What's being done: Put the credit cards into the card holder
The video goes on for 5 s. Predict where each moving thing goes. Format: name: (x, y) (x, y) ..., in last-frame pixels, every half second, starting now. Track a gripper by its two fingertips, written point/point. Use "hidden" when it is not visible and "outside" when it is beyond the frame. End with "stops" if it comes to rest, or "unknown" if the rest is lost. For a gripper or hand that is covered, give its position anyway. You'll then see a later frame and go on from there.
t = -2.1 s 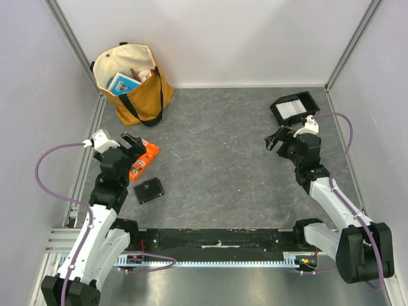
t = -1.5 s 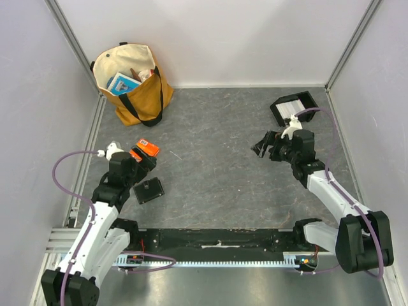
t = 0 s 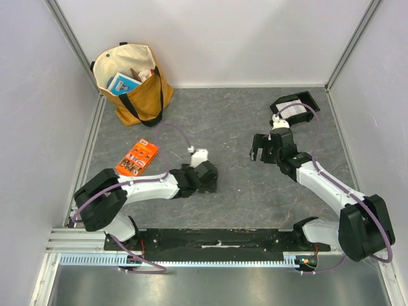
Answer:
black leather card holder: (205, 182) (221, 185) (236, 189) (230, 189) (220, 189) stops
robot's left gripper: (194, 183)/(213, 184) (201, 174)/(219, 176) (196, 185)/(214, 187) (194, 186)/(212, 187) (188, 182)/(205, 182) (198, 186)/(214, 189) (204, 185)/(218, 188) (207, 185)/(218, 187) (207, 184)/(220, 187) (205, 182)/(218, 185) (210, 185)/(215, 186)
robot's right gripper: (251, 153)/(270, 154) (250, 158)/(267, 159) (244, 189)/(256, 190) (230, 201)/(237, 201) (205, 199)/(213, 197) (225, 186)/(233, 185) (222, 190)/(228, 187) stops

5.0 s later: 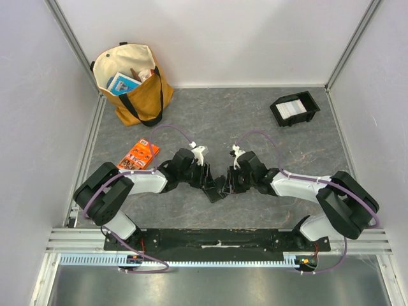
robot's left gripper: (210, 184)/(216, 186) (212, 188)/(213, 188) (213, 188)/(213, 188) (213, 188)/(213, 188) (213, 187)/(213, 187) (213, 187)/(213, 187) (213, 186)/(213, 186) (215, 186)/(215, 186) (213, 185)/(213, 185) (209, 187)/(209, 187) (203, 193)/(203, 193)
robot's right gripper: (224, 191)/(227, 191) (224, 192)/(230, 190) (223, 196)/(228, 194) (222, 198)/(225, 196) (218, 199)/(220, 198) (216, 199)/(218, 198) (216, 200)/(216, 200) (215, 206)/(215, 206) (214, 212)/(218, 207) (218, 210)/(221, 208) (222, 204)/(224, 204)

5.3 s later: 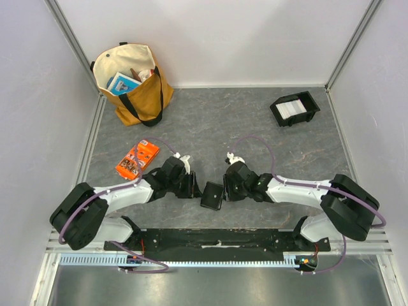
black tray of white cards: (295, 108) (295, 108) (295, 108) (295, 108) (295, 108) (295, 108) (293, 111) (290, 119) (276, 143) (261, 162) (258, 162)
robot's left gripper: (197, 196)/(202, 196) (189, 187)/(200, 188) (188, 188)/(200, 188) (186, 188)/(199, 188) (184, 188)/(198, 189) (183, 189)/(198, 189) (184, 188)/(198, 188) (184, 188)/(198, 188) (184, 187)/(198, 187) (184, 187)/(198, 187) (188, 185)/(202, 185)
robot's right gripper: (223, 197)/(228, 196) (217, 191)/(226, 192) (213, 192)/(221, 192) (233, 136)/(251, 141) (279, 112)/(294, 122) (294, 110)/(306, 122) (295, 115)/(301, 123) (295, 125)/(297, 128) (280, 152)/(282, 154) (269, 171)/(270, 173) (257, 164)/(261, 171)

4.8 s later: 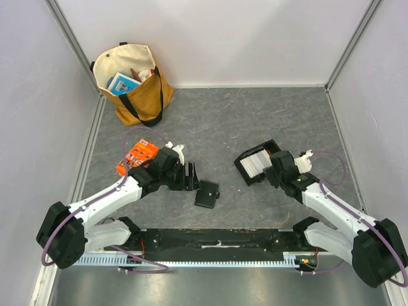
black tray of white cards: (260, 162) (258, 162) (256, 161) (256, 162) (257, 163) (258, 164) (258, 164) (259, 164) (259, 164) (258, 166) (257, 170)
robot's left gripper: (186, 186)/(200, 186) (190, 184)/(204, 184) (196, 178)/(209, 178) (197, 178)/(210, 178) (196, 179)/(209, 179) (196, 180)/(209, 180) (202, 178)/(215, 178) (208, 179)/(220, 180) (209, 179)/(221, 179) (217, 175)/(228, 174) (224, 179)/(235, 177)
robot's right gripper: (264, 170)/(266, 172) (255, 159)/(262, 170) (236, 139)/(249, 144) (235, 163)/(249, 162) (239, 171)/(253, 170) (239, 173)/(255, 171) (255, 155)/(273, 155) (253, 157)/(272, 156) (257, 145)/(276, 145) (256, 145)/(275, 147) (253, 153)/(270, 157)

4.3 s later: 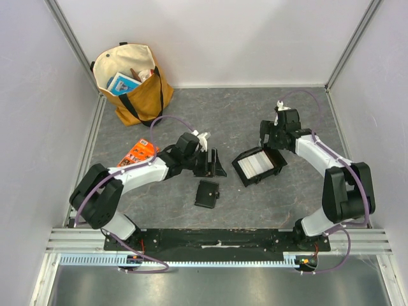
black tray of white cards: (259, 164) (258, 169) (256, 173) (255, 173) stops
robot's left gripper: (214, 175)/(226, 175) (221, 177)/(232, 176) (228, 181)/(238, 179) (232, 180)/(242, 177) (228, 177)/(238, 173) (227, 173)/(237, 170) (228, 185)/(239, 184) (229, 189)/(240, 188) stops
robot's right gripper: (259, 144)/(278, 146) (253, 150)/(271, 154) (253, 155)/(270, 160) (251, 154)/(268, 158) (247, 152)/(264, 156) (251, 141)/(269, 142) (245, 165)/(263, 164) (244, 170)/(263, 169) (244, 169)/(261, 168) (247, 167)/(259, 167) (251, 167)/(257, 166)

